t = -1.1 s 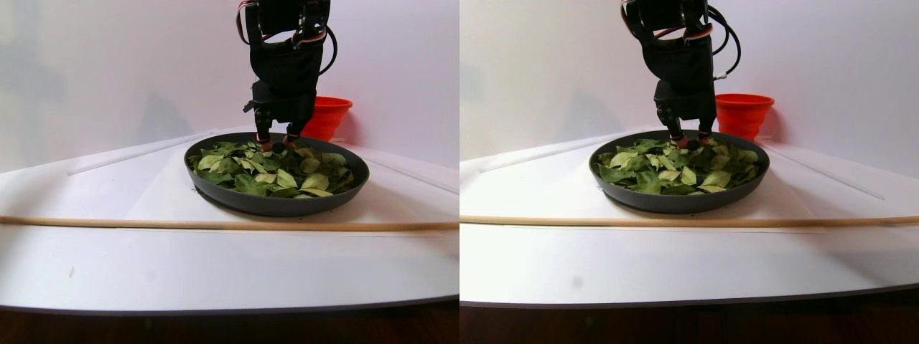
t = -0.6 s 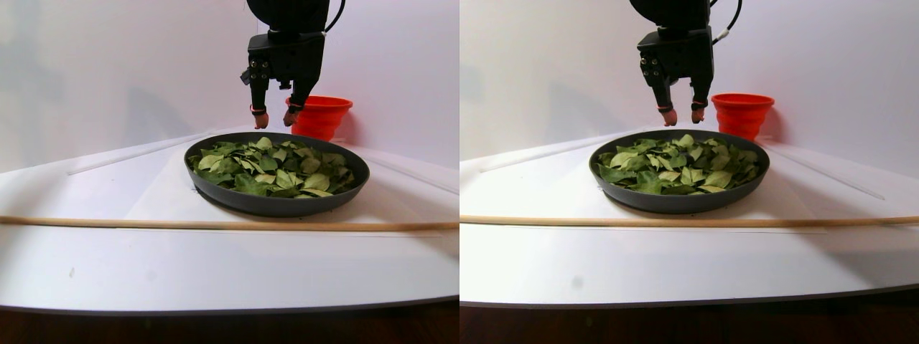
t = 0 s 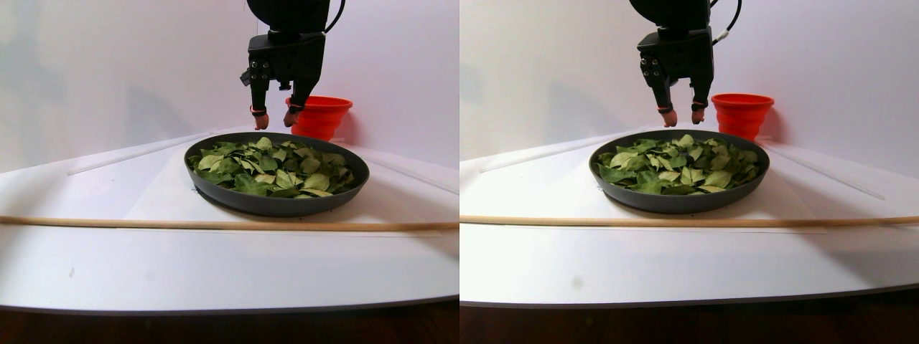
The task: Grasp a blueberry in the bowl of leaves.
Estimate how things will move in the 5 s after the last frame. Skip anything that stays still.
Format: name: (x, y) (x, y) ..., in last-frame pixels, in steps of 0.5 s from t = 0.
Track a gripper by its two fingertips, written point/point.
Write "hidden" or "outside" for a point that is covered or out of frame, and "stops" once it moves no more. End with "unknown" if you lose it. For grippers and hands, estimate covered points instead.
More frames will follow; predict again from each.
black gripper with orange fingertips: (263, 128)/(287, 125) (263, 129)/(288, 126) (266, 137)/(291, 135) (269, 145)/(293, 143) (267, 152)/(293, 149) (266, 150)/(290, 149) (263, 156)/(287, 155) (263, 161)/(287, 159) stops

